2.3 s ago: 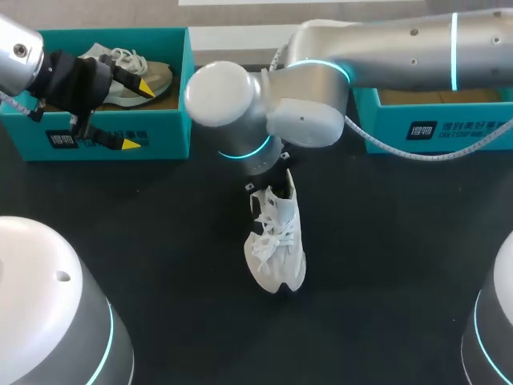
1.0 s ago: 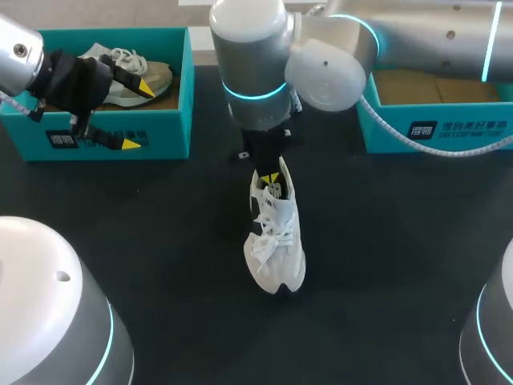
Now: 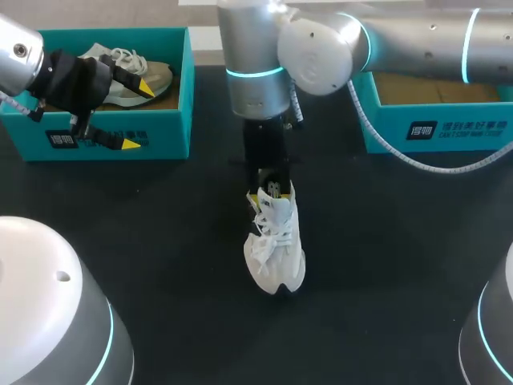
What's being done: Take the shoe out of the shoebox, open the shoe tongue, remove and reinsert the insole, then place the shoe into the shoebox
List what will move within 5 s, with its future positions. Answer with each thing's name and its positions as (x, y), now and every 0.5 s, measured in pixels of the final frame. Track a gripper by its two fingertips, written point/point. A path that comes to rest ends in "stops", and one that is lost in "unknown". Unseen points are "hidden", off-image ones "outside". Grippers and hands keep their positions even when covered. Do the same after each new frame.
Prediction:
robot's right gripper: (263, 209)/(280, 209) (254, 213)/(296, 209) (255, 214)/(299, 211) (256, 217)/(291, 214) (265, 206)/(284, 204) (274, 201)/(287, 199) (266, 185)/(286, 179) (248, 195)/(280, 166) (256, 189)/(274, 150) (266, 171)/(269, 133) (277, 180)/(278, 150)

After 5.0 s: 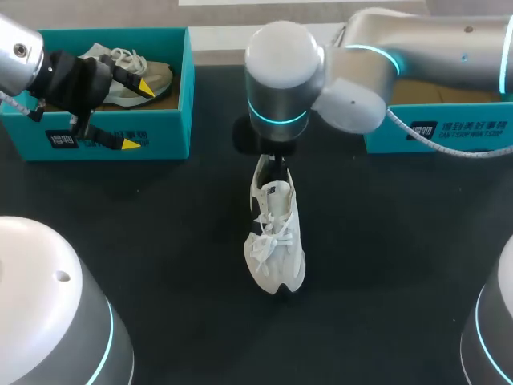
white sneaker: (275, 227) (282, 214) (312, 177) (336, 143) (342, 133) (349, 131) (386, 119) (435, 97) (460, 81) (464, 78) (475, 75)
robot's right gripper: (277, 180)/(278, 150) (281, 149)/(281, 145) (301, 110)/(301, 107) (317, 73)/(316, 70) (322, 63)/(322, 59) (323, 63)/(323, 59) (350, 56)/(350, 52) (409, 41)/(408, 38) (435, 18)/(434, 15) (433, 18)/(432, 15) (445, 17)/(445, 14)

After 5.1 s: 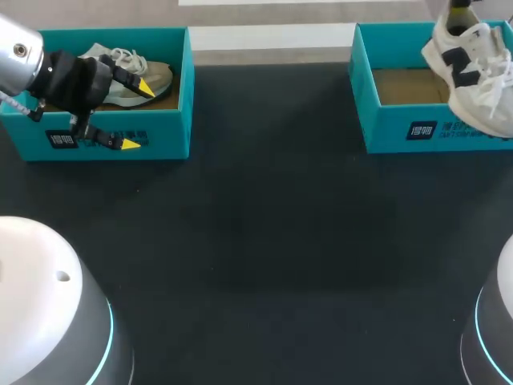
white sneaker: (478, 75) (491, 68) (505, 61) (508, 68) (503, 84) (492, 69) (476, 48) (463, 41) (461, 49) (459, 56) (458, 66)
robot's right gripper: (455, 16)/(454, 13) (506, 15)/(505, 12) outside outside outside outside outside outside outside outside outside

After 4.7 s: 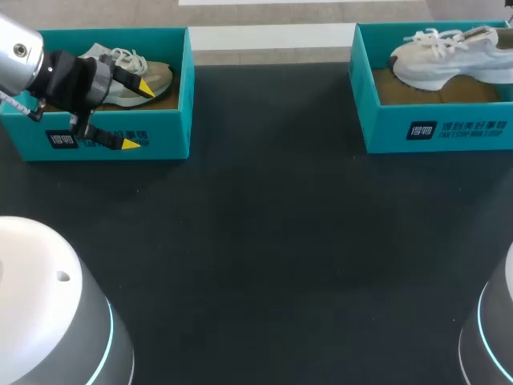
white sneaker: (459, 59) (458, 71) (456, 80) (452, 91) (450, 98) (450, 102) (450, 107) stops
robot's right gripper: outside outside outside outside (510, 101)/outside (509, 109)/(511, 109) (510, 108)/outside (509, 109)/(511, 109) (499, 109)/outside (504, 83)/outside (498, 75)/outside

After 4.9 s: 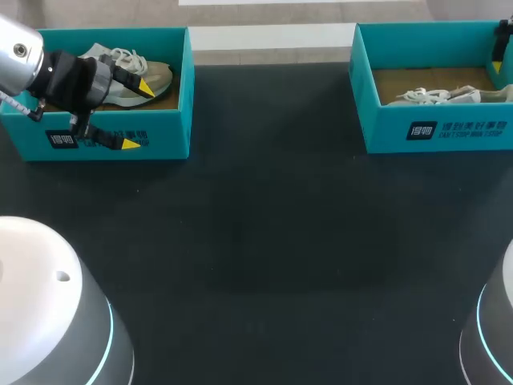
robot's left gripper: (150, 103)/(138, 147) (150, 103)/(138, 147) (129, 92)/(108, 134) (110, 77)/(76, 106) (111, 85)/(71, 99) (99, 86)/(62, 83) (88, 73)/(57, 62) (86, 69)/(54, 58) (72, 44)/(34, 37) (74, 44)/(44, 38) (63, 52)/(46, 50)

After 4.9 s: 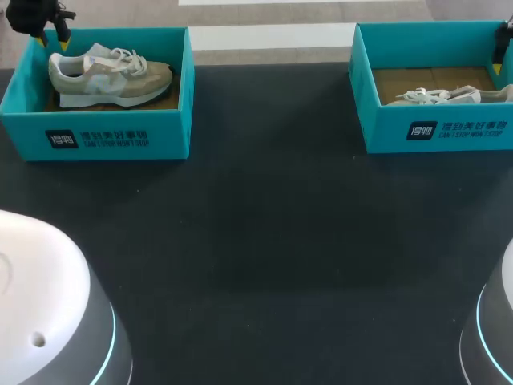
beige sneaker: (110, 79) (110, 79) (110, 79) (110, 79) (109, 76) (100, 55) (90, 30) (92, 22) (101, 24) (109, 32) (109, 37)
robot's left gripper: (64, 51)/(48, 48) (58, 57)/(41, 55) (66, 69)/(47, 66) (65, 83)/(47, 80) (57, 82)/(51, 81) (49, 61)/(43, 60) (26, 26)/(19, 25) (23, 26)/(17, 24) (34, 23)/(27, 22) (37, 32)/(30, 31) (36, 35)/(29, 33)

